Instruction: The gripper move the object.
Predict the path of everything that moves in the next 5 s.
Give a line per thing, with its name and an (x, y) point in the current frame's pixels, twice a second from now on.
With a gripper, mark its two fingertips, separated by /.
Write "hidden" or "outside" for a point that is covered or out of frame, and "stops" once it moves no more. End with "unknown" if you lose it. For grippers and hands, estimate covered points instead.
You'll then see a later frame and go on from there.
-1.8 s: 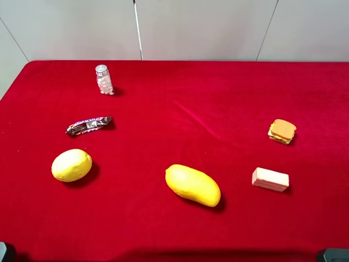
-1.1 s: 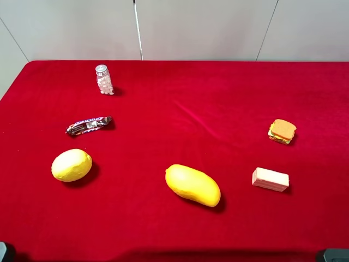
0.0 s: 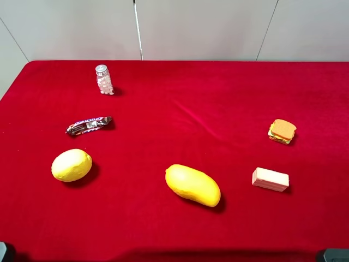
black robot gripper: outside outside outside outside (37, 52)/(23, 46) (63, 48)/(47, 43) (95, 55)/(70, 48) (115, 69)/(87, 61) (116, 73)/(90, 66) (116, 77)/(93, 71) (116, 81)/(96, 75)

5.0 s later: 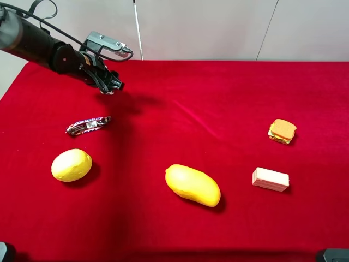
small glass jar of pink beads with silver lid: (104, 80) (105, 78) (106, 76) (134, 72) (163, 75) (182, 90) (183, 105) stops
black robot gripper: (116, 81)/(97, 76) (115, 79)/(98, 75) (115, 77)/(100, 73) (142, 74)/(127, 69) (171, 78)/(156, 72) (190, 94)/(175, 88) (191, 109)/(176, 103) (191, 109)/(176, 103) (191, 109)/(176, 103) (194, 110)/(175, 102) (201, 111)/(172, 100)

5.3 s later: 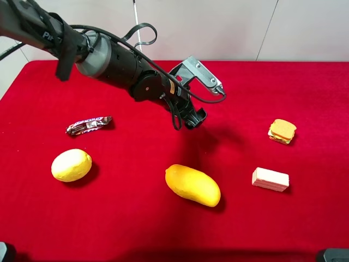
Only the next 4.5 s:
black robot gripper: (204, 113)/(169, 99) (208, 100)/(172, 88) (189, 95)/(158, 81) (139, 106)/(111, 92) (82, 136)/(55, 123) (35, 162)/(10, 149) (4, 192)/(0, 180) outside outside outside

